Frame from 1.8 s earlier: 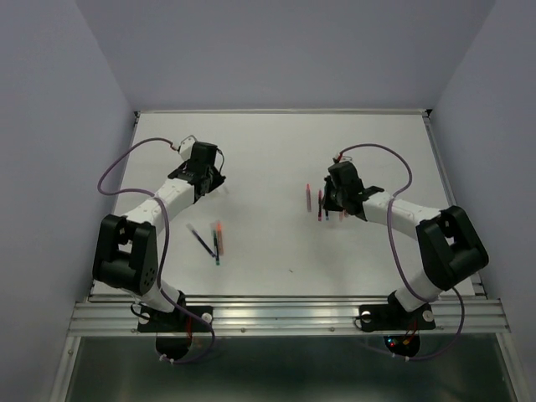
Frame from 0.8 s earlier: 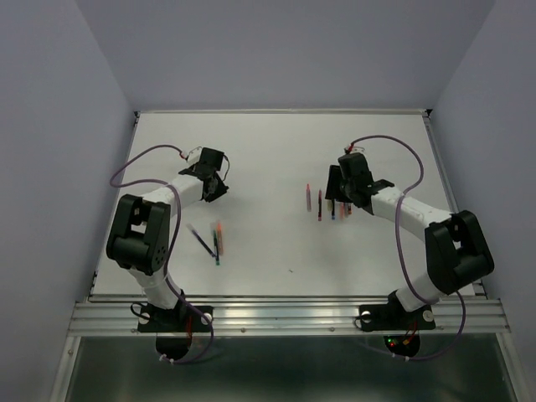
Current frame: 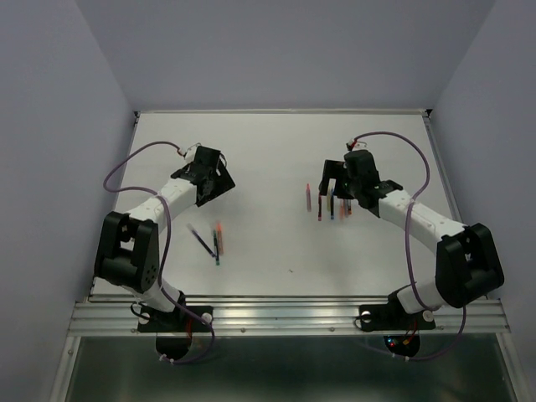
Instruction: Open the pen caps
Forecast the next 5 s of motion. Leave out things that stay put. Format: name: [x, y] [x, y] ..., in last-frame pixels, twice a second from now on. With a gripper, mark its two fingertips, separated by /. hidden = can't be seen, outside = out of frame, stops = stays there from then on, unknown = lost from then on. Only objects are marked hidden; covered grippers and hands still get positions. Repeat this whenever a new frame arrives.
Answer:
orange highlighter: [219, 238] [219, 238] [219, 238] [219, 238] [222, 238] [226, 238] [232, 237] [242, 221] [257, 194] [262, 186] [265, 184]
robot's left gripper: [209, 198]/[229, 187] [215, 216]/[239, 206] [216, 219]/[239, 209] [215, 223]/[236, 214] [218, 226]/[233, 220] [222, 225]/[230, 222] [231, 225]/[232, 225] [241, 208]/[243, 207] [253, 176]/[255, 174] [254, 170]/[257, 169] [254, 169]/[256, 167]
robot's right gripper: [321, 186]/[347, 189] [322, 189]/[348, 191] [323, 190]/[350, 192] [325, 190]/[351, 192] [325, 190]/[351, 192] [325, 190]/[352, 192] [326, 190]/[352, 192] [300, 204]/[320, 198] [257, 213]/[275, 201] [255, 194]/[265, 190] [256, 190]/[258, 190]

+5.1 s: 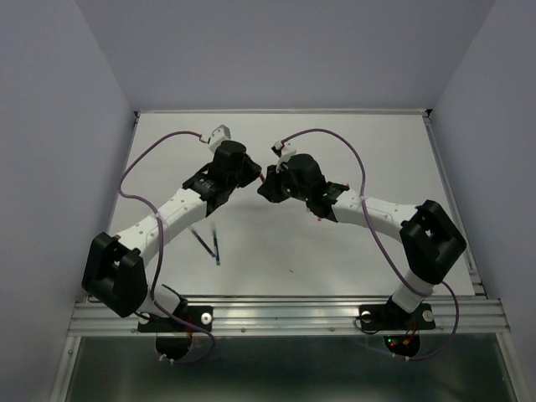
orange highlighter: [265, 183] [271, 227] hidden hidden hidden [326, 209] stops
green pen: [216, 245] [216, 245] [216, 245] [216, 245] [216, 245] [216, 245] [216, 245] [216, 245] [217, 245] [225, 240] [238, 223]
robot's left gripper: [255, 168]/[258, 166] [231, 138]/[233, 136] [223, 173]/[225, 172] [219, 199]/[221, 197] [218, 202]/[220, 201] [215, 204]/[218, 202] [203, 211]/[226, 199] [198, 227]/[221, 215] [208, 229]/[222, 224] [217, 226]/[220, 225] [229, 215]/[233, 214]
robot's right gripper: [257, 191]/[259, 191] [265, 236]/[267, 235] [310, 206]/[313, 205] [327, 206]/[330, 206] [325, 206]/[334, 206] [319, 197]/[341, 197] [317, 194]/[344, 194] [317, 194]/[344, 194] [318, 193]/[345, 193] [320, 192]/[348, 192] [304, 205]/[328, 199]

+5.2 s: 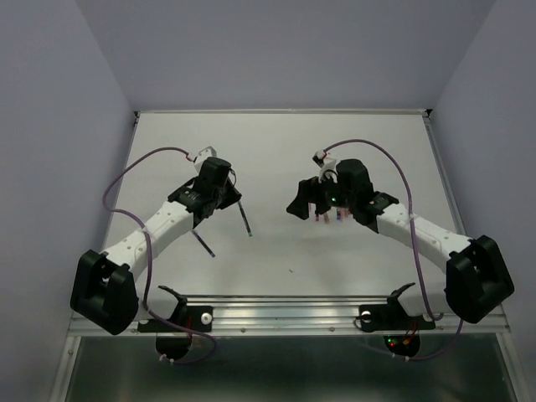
green pen: [244, 216] [252, 208] [256, 202] [262, 196] [261, 194] [260, 193] [262, 201] [271, 214] [285, 212] hidden [326, 206]
robot's left gripper: [235, 196]/[238, 194] [239, 187]/[242, 185] [241, 184]/[244, 182] [249, 176]/[253, 174] [245, 172]/[253, 167] [245, 173]/[253, 168] [249, 173]/[252, 171] [218, 139]/[221, 136] [215, 177]/[217, 175] [212, 206]/[215, 204] [210, 209]/[219, 203]
robot's right gripper: [285, 210]/[303, 201] [248, 214]/[262, 203] [252, 208]/[254, 207] [258, 202]/[259, 201] [258, 199]/[260, 199] [257, 197]/[259, 196] [256, 197]/[258, 196] [260, 237]/[261, 235] [306, 202]/[308, 202] [323, 204]/[328, 203] [318, 200]/[333, 199]

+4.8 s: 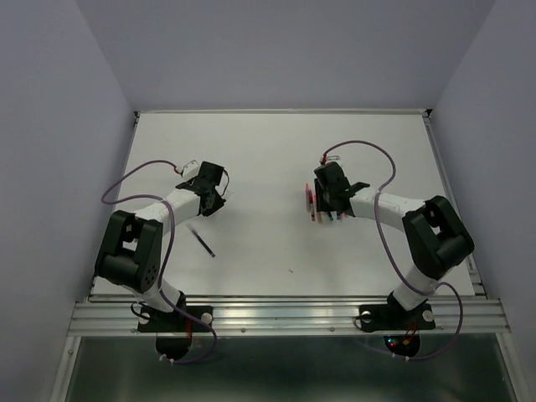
purple pen: [201, 241] [201, 241] [201, 241] [201, 241] [201, 241] [207, 234] [220, 220] [240, 203] [249, 197] [254, 194] hidden
robot's left gripper: [213, 208]/[216, 206] [202, 214]/[223, 199] [187, 231]/[207, 214] [185, 236]/[199, 222] [187, 231]/[195, 222] [194, 222]/[194, 221] [208, 199]/[209, 199] [227, 179]/[228, 179] [234, 177]/[234, 177] [234, 163]/[235, 163] [220, 153]/[220, 153]
robot's right gripper: [321, 204]/[332, 203] [314, 193]/[334, 191] [311, 192]/[338, 190] [313, 191]/[340, 189] [313, 191]/[341, 189] [314, 191]/[341, 188] [276, 210]/[295, 197] [236, 209]/[252, 197] [241, 198]/[245, 196] [251, 216]/[252, 215] [276, 211]/[277, 211]

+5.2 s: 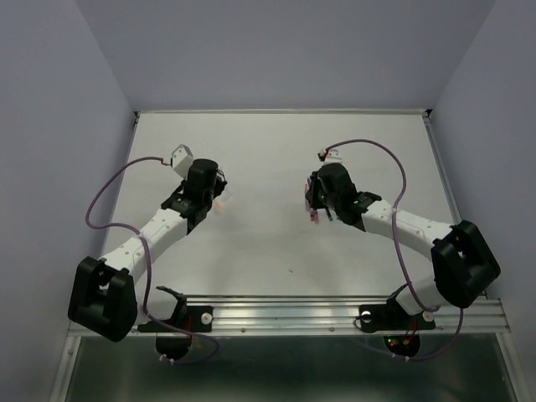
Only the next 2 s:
robot's left gripper: [217, 179]/[218, 179] [214, 216]/[215, 216] [214, 219]/[217, 216] [199, 209]/[221, 192] [170, 182]/[190, 161]
robot's right gripper: [305, 196]/[306, 196] [320, 205]/[324, 204] [318, 204]/[332, 202] [320, 180]/[348, 181] [345, 183]/[374, 191]

